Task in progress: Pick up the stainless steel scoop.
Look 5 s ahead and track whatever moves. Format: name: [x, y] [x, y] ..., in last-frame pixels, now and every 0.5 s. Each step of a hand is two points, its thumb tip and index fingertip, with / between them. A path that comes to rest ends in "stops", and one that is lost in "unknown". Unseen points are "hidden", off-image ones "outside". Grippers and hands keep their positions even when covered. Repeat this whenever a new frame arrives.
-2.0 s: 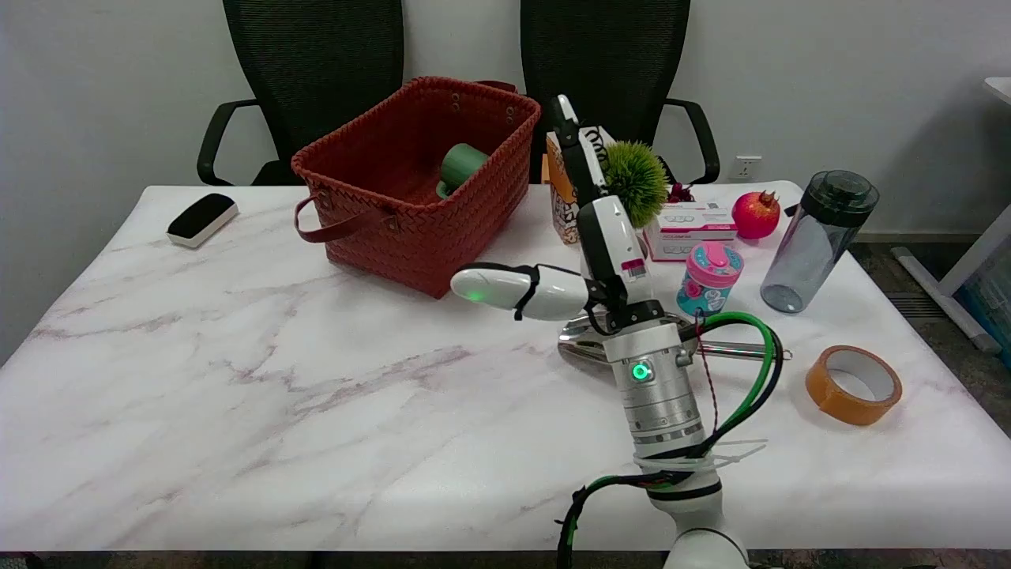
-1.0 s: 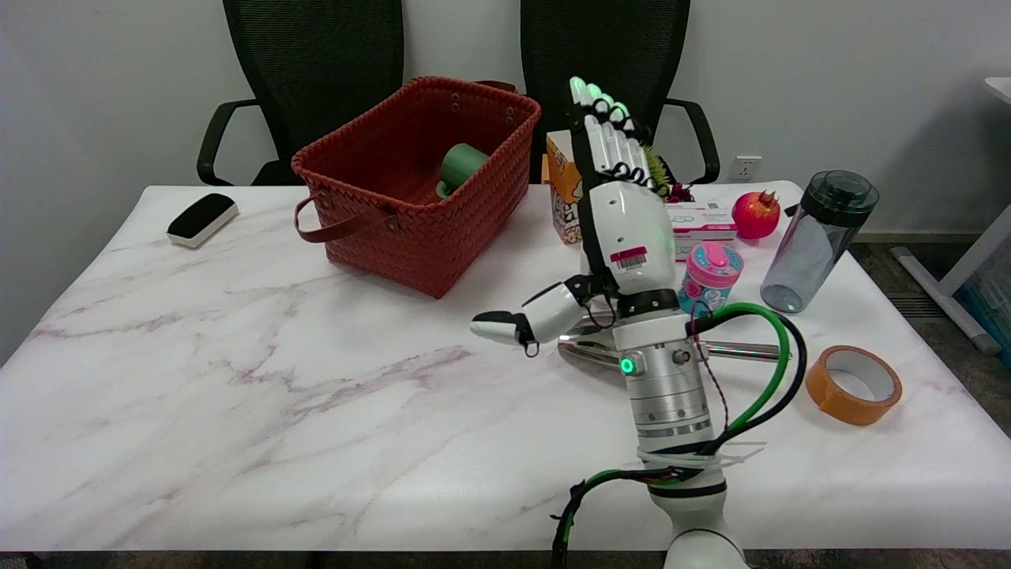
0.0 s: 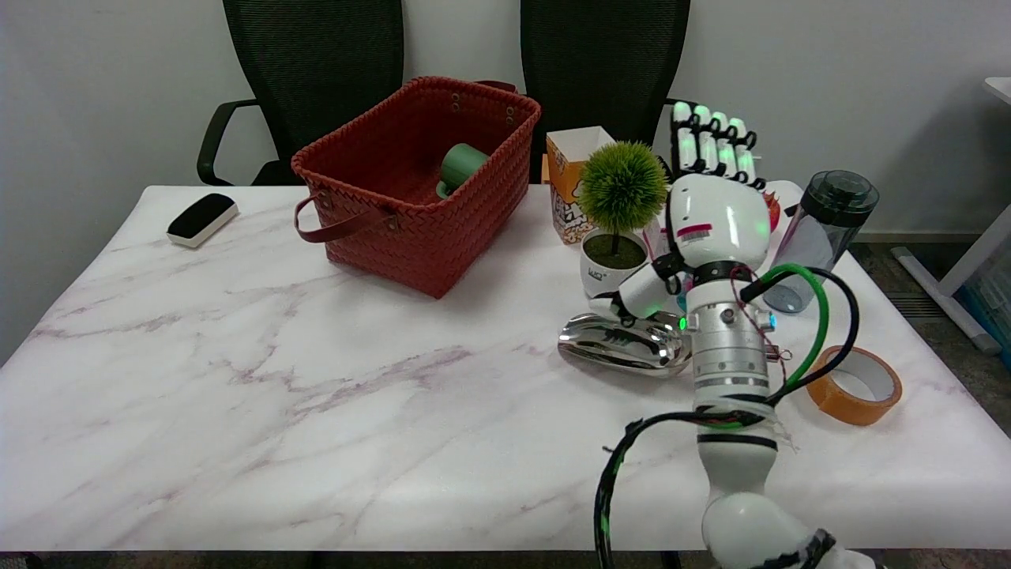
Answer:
five-fingered robot hand: [591, 302]/[681, 106] [629, 307]/[723, 136] [622, 329]/[719, 155] [617, 337]/[703, 158] [590, 304]/[664, 130] [572, 224]/[635, 53] [608, 127]/[671, 0] [677, 60]/[730, 0] [752, 83]/[789, 0] [780, 131]/[803, 0] [778, 203]/[790, 29]

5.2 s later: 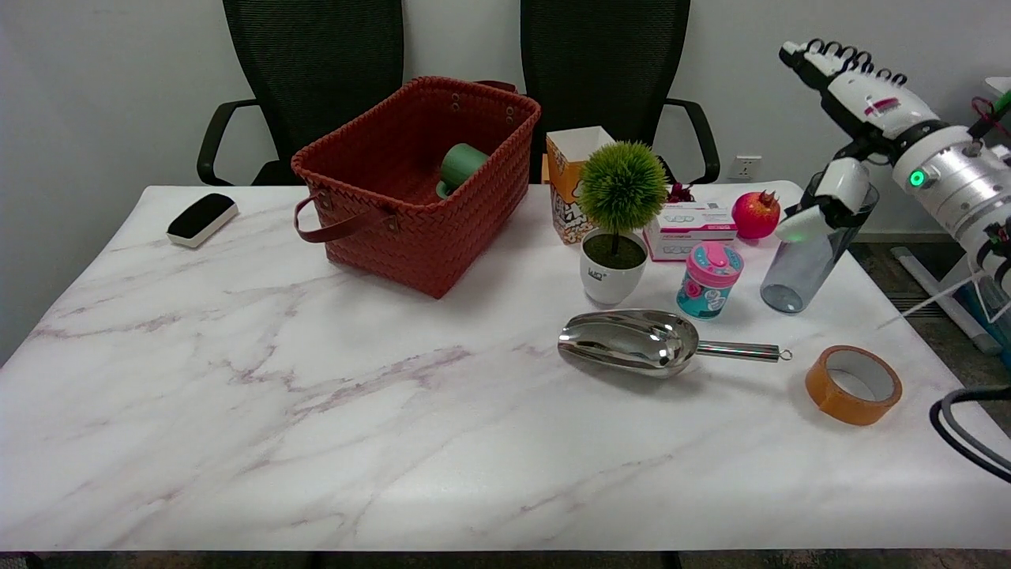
five-fingered robot hand: [777, 234]/[785, 49] [780, 288]/[771, 107] [776, 335]/[750, 155] [765, 370]/[731, 189] [752, 402]/[714, 219] [735, 422]/[701, 236] [714, 429]/[696, 238] [708, 424]/[700, 240] [708, 417]/[707, 243] [709, 411]/[712, 248] [709, 414]/[710, 261]

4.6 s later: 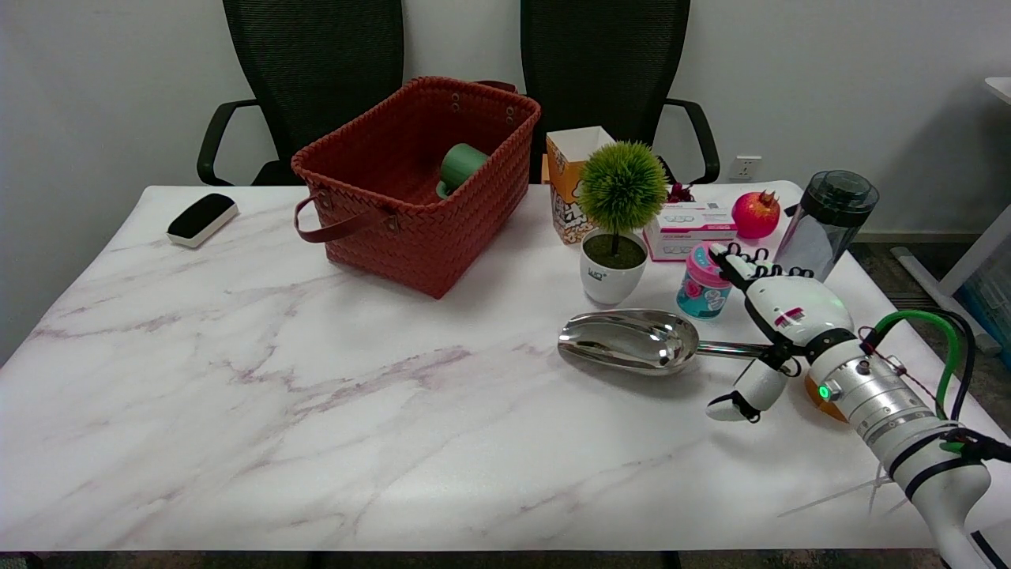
five-fingered robot hand: [709, 411]/[711, 250] [709, 414]/[710, 263] [707, 420]/[705, 279] [704, 424]/[699, 290] [702, 426]/[697, 297] [701, 430]/[698, 311] [700, 433]/[700, 329] [699, 437]/[702, 347] [696, 439]/[709, 364] [697, 433]/[716, 370] [699, 411]/[723, 364]

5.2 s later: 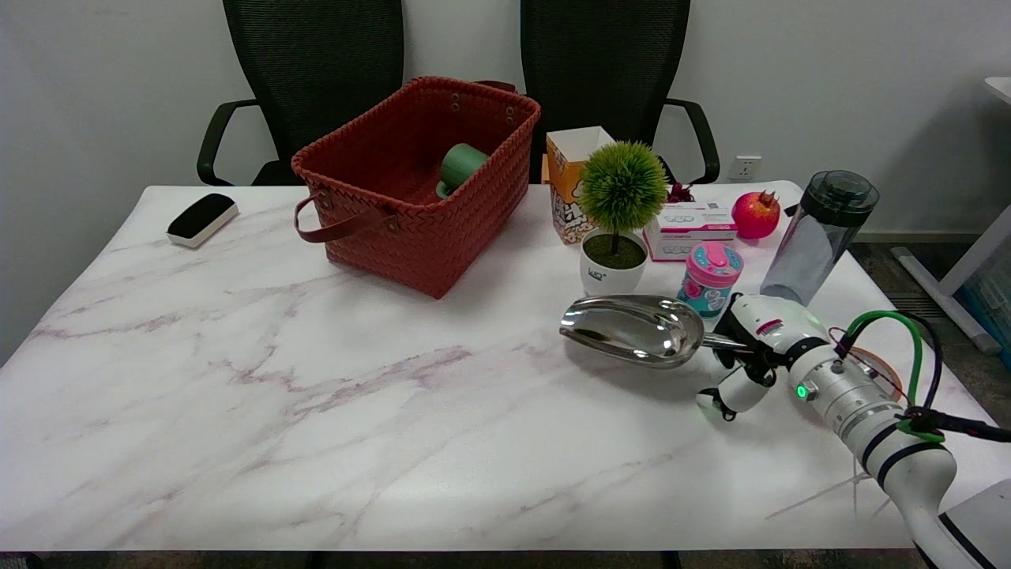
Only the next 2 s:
stainless steel scoop: [660, 333] [662, 324] [662, 315] [635, 312] [613, 310]
five-fingered robot hand: [700, 400]/[725, 362] [714, 367]/[731, 351] [714, 357]/[730, 343] [686, 352]/[703, 339] [663, 348]/[681, 337]

